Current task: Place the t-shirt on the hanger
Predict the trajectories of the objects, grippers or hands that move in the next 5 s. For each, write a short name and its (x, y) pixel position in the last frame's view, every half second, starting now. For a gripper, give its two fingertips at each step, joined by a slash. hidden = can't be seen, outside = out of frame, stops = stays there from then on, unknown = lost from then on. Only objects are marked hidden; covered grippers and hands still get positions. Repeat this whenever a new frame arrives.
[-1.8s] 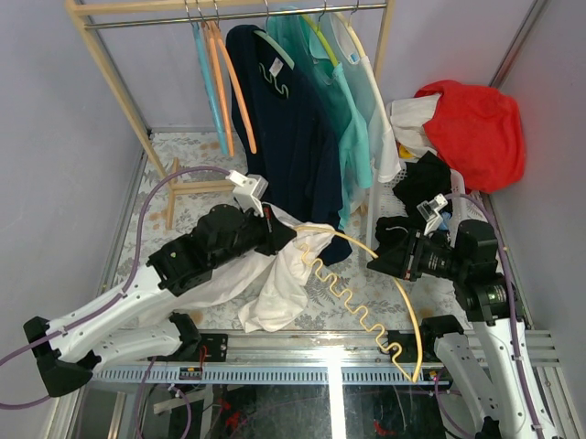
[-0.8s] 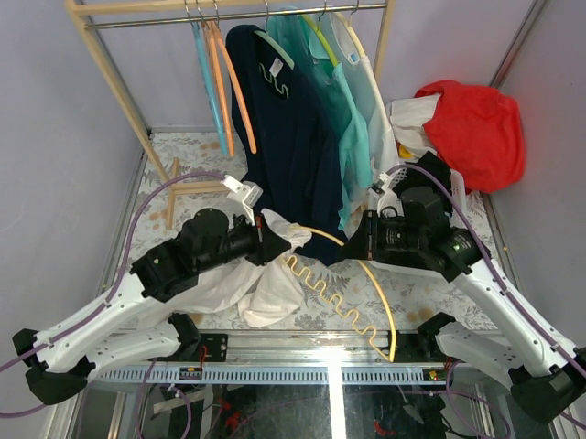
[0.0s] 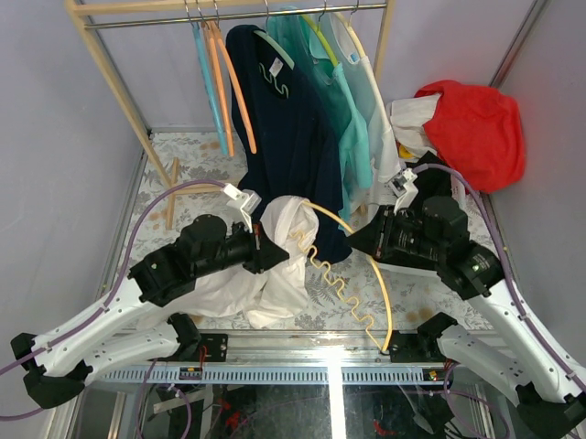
white t-shirt: (245, 273) (242, 279) (247, 284) (253, 283) (255, 279) (257, 276) (259, 273) (261, 276) (263, 278) (274, 273) (291, 270)
yellow plastic hanger: (348, 269) (342, 281) (342, 287) (343, 285) (344, 281) (345, 276) (346, 273) (346, 279) (345, 280) (343, 271) (348, 261)
robot's left gripper: (291, 255)/(291, 255) (297, 257)/(297, 257) (310, 255)/(310, 255) (325, 256)/(325, 256) (336, 259)/(336, 259) (333, 258)/(333, 258) (336, 256)/(336, 256) (338, 257)/(338, 257) (356, 266)/(356, 266) (366, 291)/(366, 291) (352, 311)/(352, 311)
robot's right gripper: (344, 240)/(346, 240) (337, 255)/(338, 254) (333, 260)/(334, 259) (332, 258)/(333, 257) (331, 254)/(331, 254) (339, 244)/(340, 242) (340, 246)/(340, 244) (338, 247)/(339, 246) (337, 258)/(337, 256) (339, 251)/(339, 249) (367, 244)/(367, 242)

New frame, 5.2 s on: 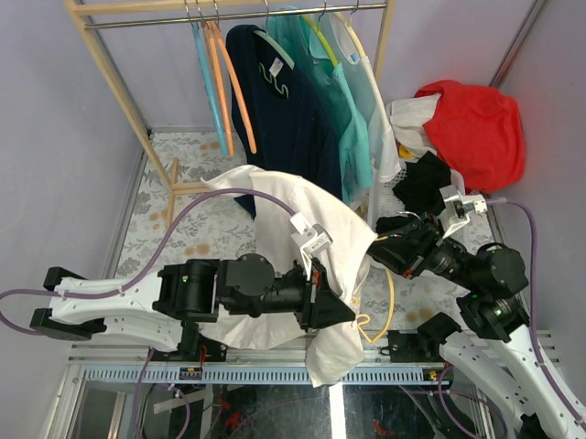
white t-shirt: (297, 271) (299, 277) (302, 283) (304, 289) (305, 296) (305, 303) (306, 309) (305, 314) (303, 323) (300, 327) (298, 326)
yellow plastic hanger: (352, 258) (353, 265) (354, 272) (355, 279) (356, 287) (357, 296) (358, 304) (357, 309) (354, 318) stops
robot's left gripper: (358, 315)/(358, 315) (372, 332)/(372, 332) (355, 311)/(365, 323) (351, 296)/(366, 313) (352, 262)/(375, 279) (306, 235)/(343, 265) (290, 237)/(325, 270) (295, 240)/(328, 277) (304, 263)/(327, 307) (319, 260)/(340, 300) (332, 268)/(344, 293)
robot's right gripper: (360, 241)/(360, 239) (355, 238)/(355, 236) (361, 247)/(361, 245) (368, 263)/(369, 260) (372, 271)/(372, 269) (366, 281)/(366, 278) (365, 285)/(365, 282) (361, 289)/(361, 286) (359, 299)/(359, 297) stops

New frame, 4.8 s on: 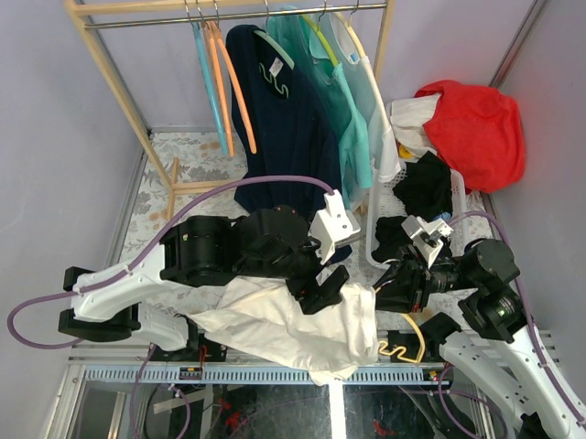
white t-shirt: (299, 327) (297, 325) (292, 324) (287, 324) (283, 324) (285, 327) (287, 330) (294, 328) (291, 323) (289, 312) (286, 312)
yellow plastic hanger: (352, 321) (349, 316) (342, 311) (336, 305) (329, 302) (330, 303) (331, 305) (325, 299) (303, 283) (299, 272) (297, 273)
robot's left gripper: (329, 263)/(344, 295) (338, 282)/(340, 286) (334, 276)/(335, 280) (309, 266)/(311, 269) (298, 268)/(300, 270) (303, 269)/(304, 272) (322, 269)/(322, 270) (317, 264)/(318, 266) (299, 249)/(300, 250) (299, 233)/(300, 235) (287, 237)/(288, 238)
robot's right gripper: (360, 302)/(359, 299) (356, 296)/(355, 293) (354, 292)/(351, 281) (348, 279)/(347, 266) (345, 274)/(344, 272) (342, 277)/(342, 275) (343, 275)/(342, 273) (344, 270)/(344, 263) (362, 265)/(371, 254) (360, 275)/(367, 267) (356, 264)/(360, 251)

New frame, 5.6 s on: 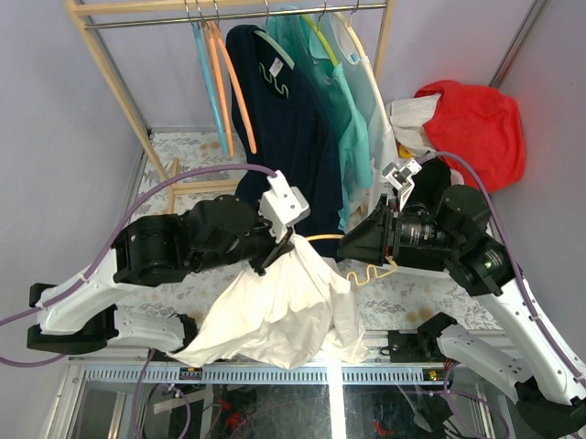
white t-shirt: (281, 312) (288, 311) (292, 309) (292, 307) (288, 303) (283, 299) (288, 294) (299, 287) (309, 282) (306, 276) (299, 272)
yellow plastic hanger: (295, 275) (304, 275) (309, 275) (308, 272) (302, 266) (294, 261) (295, 260) (301, 259) (309, 257) (311, 250) (310, 245)
robot's left gripper: (294, 241)/(295, 242) (306, 238)/(307, 239) (314, 237)/(315, 238) (311, 231)/(311, 232) (308, 229)/(309, 230) (295, 219)/(295, 221) (296, 220)/(297, 221) (302, 222)/(302, 223) (308, 222)/(309, 224) (312, 200)/(313, 201) (301, 204)/(302, 205)
robot's right gripper: (338, 251)/(339, 241) (340, 266)/(341, 257) (340, 272)/(340, 267) (345, 280)/(344, 277) (350, 281)/(350, 278) (360, 280)/(360, 280) (381, 254)/(381, 254) (397, 247)/(397, 247) (412, 227)/(412, 227) (394, 201)/(394, 201) (406, 238)/(406, 238)

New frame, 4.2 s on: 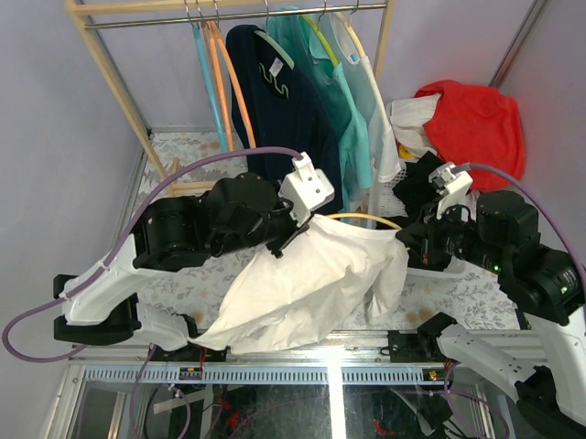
white t-shirt: (309, 282) (303, 271) (296, 279) (297, 276) (300, 272) (306, 266) (310, 262) (309, 261) (307, 258) (305, 274) (304, 287)
yellow plastic hanger: (309, 257) (314, 244) (302, 254) (303, 252) (306, 247) (310, 240) (312, 235) (310, 234) (306, 229) (305, 247) (307, 264)
robot's left gripper: (310, 221)/(310, 222) (295, 196)/(296, 197) (304, 212)/(305, 213) (305, 208)/(306, 210) (308, 206)/(309, 207) (311, 202)/(312, 204) (309, 201)/(310, 203) (302, 198)/(303, 200) (302, 191)/(303, 193) (295, 217)/(295, 218) (307, 234)/(308, 236)
robot's right gripper: (395, 230)/(395, 230) (398, 218)/(398, 218) (391, 254)/(391, 254) (396, 251)/(396, 251) (400, 245)/(400, 245) (418, 223)/(418, 223) (428, 197)/(428, 197) (390, 186)/(390, 186) (362, 166)/(362, 166) (349, 226)/(349, 226) (356, 262)/(360, 254)

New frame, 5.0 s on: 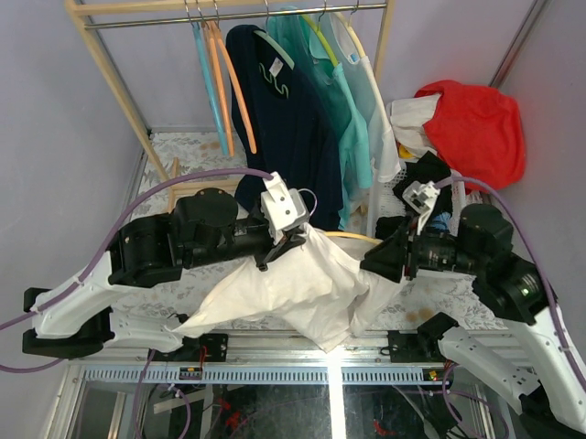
white t-shirt: (304, 288) (305, 291) (307, 295) (308, 294) (310, 293) (319, 294) (337, 286) (358, 274) (362, 273) stops
yellow plastic hanger: (307, 265) (307, 269) (311, 273) (313, 271) (315, 269) (324, 264) (339, 251) (359, 240) (366, 242) (371, 243) (375, 243)
robot's left gripper: (307, 235)/(308, 236) (306, 239)/(307, 240) (310, 245)/(310, 246) (312, 245)/(313, 246) (318, 242)/(318, 243) (321, 239)/(322, 240) (315, 213)/(321, 224) (269, 195)/(282, 208) (221, 200)/(241, 216) (212, 207)/(239, 225) (234, 215)/(242, 221)
robot's right gripper: (359, 262)/(363, 253) (385, 243)/(396, 229) (364, 243)/(376, 228) (353, 250)/(360, 232) (349, 247)/(353, 237) (358, 248)/(358, 247) (378, 229)/(378, 229) (399, 223)/(399, 223) (411, 228)/(412, 228) (414, 229)/(415, 228) (420, 229)/(421, 229)

